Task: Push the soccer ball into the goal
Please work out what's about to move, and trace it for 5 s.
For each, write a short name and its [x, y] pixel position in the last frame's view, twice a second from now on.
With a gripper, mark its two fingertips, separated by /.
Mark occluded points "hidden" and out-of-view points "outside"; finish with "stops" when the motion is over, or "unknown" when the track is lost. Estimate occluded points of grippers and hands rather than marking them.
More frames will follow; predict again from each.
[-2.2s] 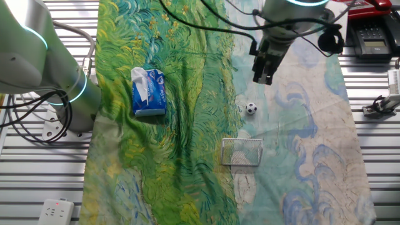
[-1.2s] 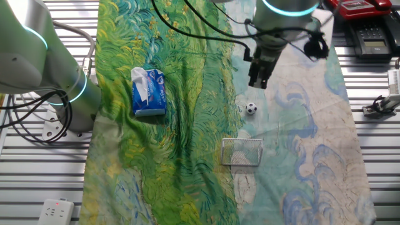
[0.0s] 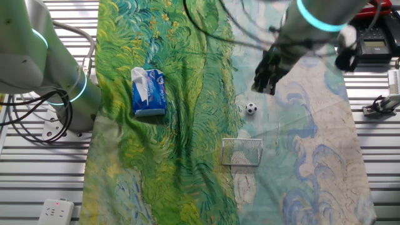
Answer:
small soccer ball: [251, 109] [251, 109] [251, 109] [251, 109] [251, 109] [251, 109] [251, 109] [247, 117] [242, 126] [239, 132] [238, 133]
gripper: [255, 90]/[255, 90] [251, 95]/[251, 95] [251, 97]/[251, 97] [251, 97]/[251, 97] [251, 98]/[251, 98] [253, 100]/[253, 100] [256, 98]/[256, 98] [248, 106]/[248, 106] [252, 106]/[252, 106] [253, 104]/[253, 104] [244, 111]/[244, 111]

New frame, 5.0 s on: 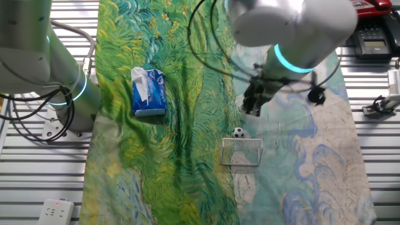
gripper: [244, 111]/[244, 111] [233, 117]/[233, 117] [226, 124]/[226, 124] [226, 137]/[226, 137] [238, 131]/[238, 131] [241, 124]/[241, 124] [246, 117]/[246, 117] [248, 119]/[248, 119] [247, 120]/[247, 120] stops

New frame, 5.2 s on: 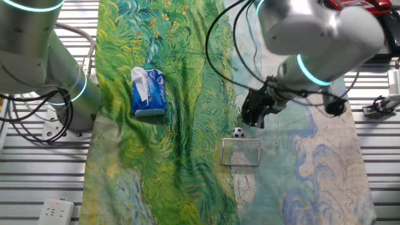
small soccer ball: [238, 133] [238, 133] [238, 133] [240, 133] [241, 133] [241, 133] [241, 133] [241, 133] [239, 138] [236, 149] [233, 157]
gripper: [241, 122]/[241, 122] [237, 123]/[237, 123] [232, 126]/[232, 126] [232, 137]/[232, 137] [239, 135]/[239, 135] [240, 129]/[240, 129] [242, 124]/[242, 124] [243, 120]/[243, 120] [242, 128]/[242, 128] [243, 142]/[243, 142] [253, 130]/[253, 130]

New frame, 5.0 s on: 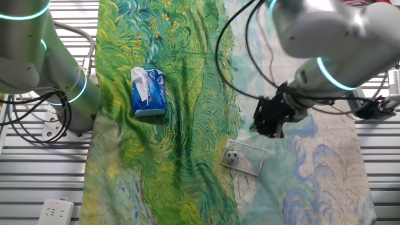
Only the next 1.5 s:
gripper: [254, 130]/[254, 130] [255, 120]/[255, 120] [255, 111]/[255, 111] [255, 109]/[255, 113]

